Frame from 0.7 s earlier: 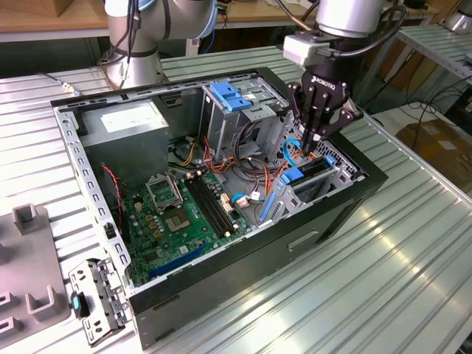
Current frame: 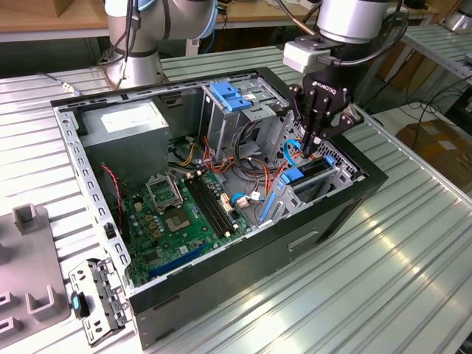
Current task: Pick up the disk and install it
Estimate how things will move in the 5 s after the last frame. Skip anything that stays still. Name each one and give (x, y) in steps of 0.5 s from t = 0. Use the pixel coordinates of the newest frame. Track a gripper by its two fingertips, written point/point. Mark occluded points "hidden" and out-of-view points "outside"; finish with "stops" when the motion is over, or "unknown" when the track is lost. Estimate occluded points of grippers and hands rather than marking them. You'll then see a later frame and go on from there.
gripper: (309, 148)/(311, 150) (310, 152)/(313, 154) (311, 153)/(313, 156) (310, 153)/(313, 155) (309, 152)/(311, 154) (311, 154)/(313, 156) stops

